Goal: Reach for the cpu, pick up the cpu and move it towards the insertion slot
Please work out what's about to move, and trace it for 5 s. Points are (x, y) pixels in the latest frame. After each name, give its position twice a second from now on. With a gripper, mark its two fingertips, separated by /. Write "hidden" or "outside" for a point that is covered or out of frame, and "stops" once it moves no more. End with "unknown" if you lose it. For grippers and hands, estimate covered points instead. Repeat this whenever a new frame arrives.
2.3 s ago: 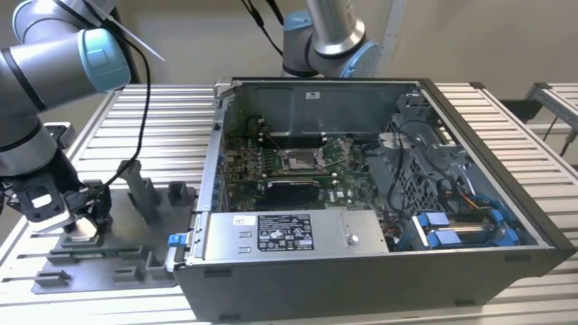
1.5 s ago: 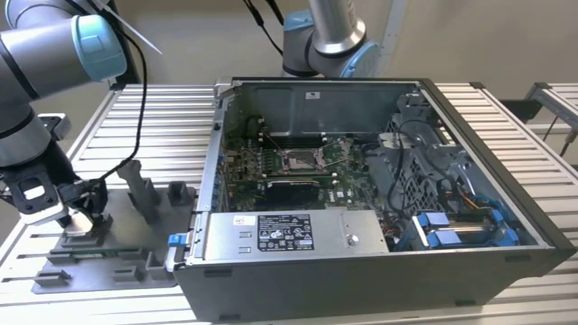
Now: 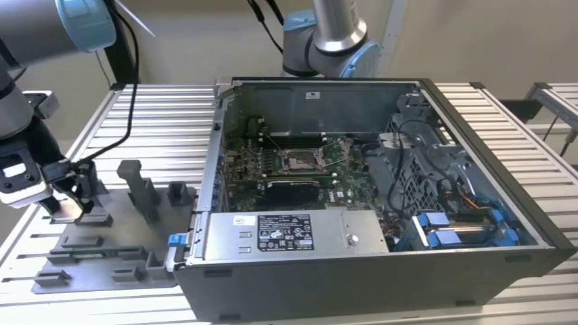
square silver CPU: (67, 211) (63, 207) (59, 202) (56, 198) (53, 194) (49, 190) (46, 186) (42, 182) (37, 177) (33, 172) (28, 166)
black two-finger gripper: (51, 211)/(87, 209) (48, 207)/(83, 205) (45, 202)/(80, 200) (42, 198)/(77, 196) (37, 194)/(74, 192) (34, 190)/(71, 188) (30, 186)/(68, 184) (26, 181)/(65, 180) (21, 176)/(61, 174) (16, 171)/(57, 169) (11, 165)/(53, 163)

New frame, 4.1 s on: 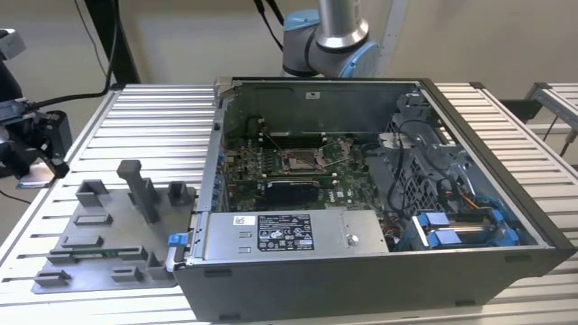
square silver CPU: (36, 176) (32, 171) (27, 165) (22, 159) (17, 152) (12, 146) (7, 140) (3, 133) (2, 130) stops
black two-finger gripper: (20, 175)/(61, 173) (15, 170)/(57, 168) (10, 164)/(52, 162) (5, 157)/(48, 155) (2, 150)/(44, 149) (0, 144)/(40, 142) (0, 138)/(35, 136) (0, 132)/(31, 130) stops

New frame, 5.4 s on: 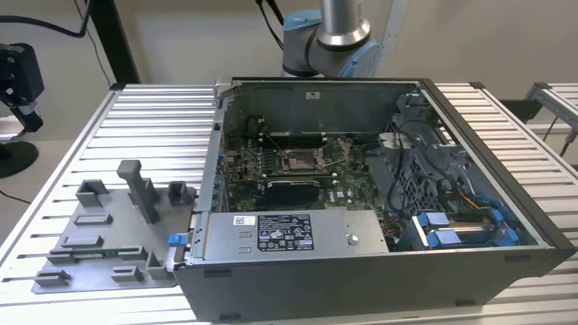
square silver CPU: (5, 128) (12, 128) (19, 128) (26, 128) (33, 128) (39, 128) (46, 128) (53, 128) (60, 128) (69, 128) (76, 127)
black two-finger gripper: (0, 126)/(33, 125) (3, 126)/(40, 125) (5, 126)/(46, 125) (9, 125)/(53, 125) (16, 125)/(60, 125) (22, 125)/(66, 125) (29, 125)/(73, 125) (36, 125)/(80, 125) (44, 125)/(87, 125) (53, 125)/(95, 125) (60, 125)/(102, 125)

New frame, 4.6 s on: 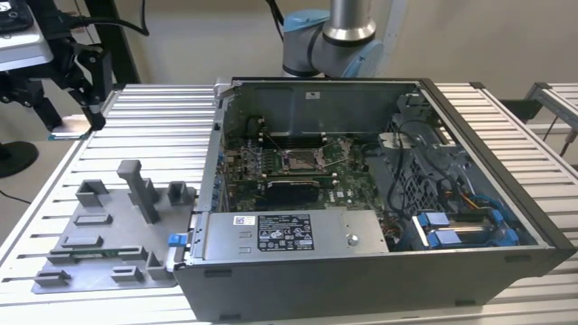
square silver CPU: (71, 127) (78, 127) (84, 127) (91, 127) (98, 127) (104, 126) (112, 126) (122, 126) (132, 125) (141, 125) (150, 125)
black two-finger gripper: (55, 125)/(98, 125) (61, 125)/(103, 125) (68, 125)/(109, 125) (74, 125)/(115, 125) (81, 125)/(121, 125) (88, 125)/(128, 125) (95, 125)/(136, 125) (105, 125)/(145, 125) (115, 125)/(156, 125) (124, 125)/(165, 124) (133, 125)/(172, 124)

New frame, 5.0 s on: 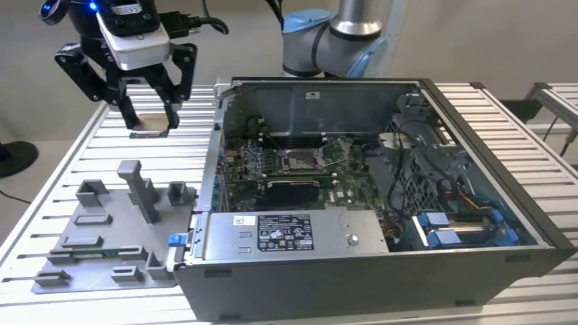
square silver CPU: (150, 125) (157, 125) (163, 125) (170, 125) (178, 124) (189, 124) (197, 124) (208, 124) (217, 123) (226, 123) (235, 122)
black two-finger gripper: (133, 125)/(172, 124) (139, 125)/(179, 124) (146, 125)/(186, 124) (152, 125)/(192, 124) (160, 125)/(200, 124) (170, 125)/(210, 124) (178, 125)/(218, 124) (189, 124)/(229, 124) (198, 124)/(238, 124) (207, 124)/(247, 124) (215, 124)/(256, 123)

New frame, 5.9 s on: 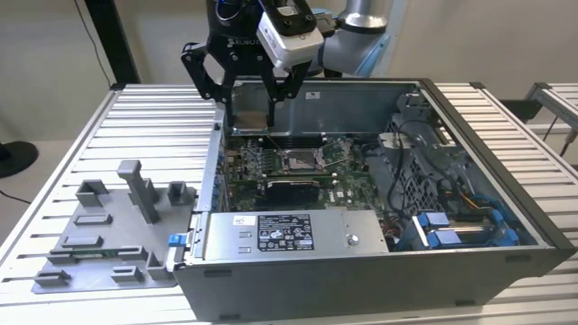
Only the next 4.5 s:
square silver CPU: (250, 122) (257, 122) (263, 121) (270, 121) (277, 121) (285, 121) (293, 120) (301, 120) (306, 120) (311, 120)
black two-finger gripper: (230, 124)/(271, 123) (237, 123)/(277, 123) (244, 123)/(284, 123) (250, 123)/(290, 123) (257, 123)/(297, 123) (266, 122)/(305, 122) (274, 122)/(313, 122) (282, 122)/(321, 122) (287, 122)/(326, 122) (292, 122)/(330, 122)

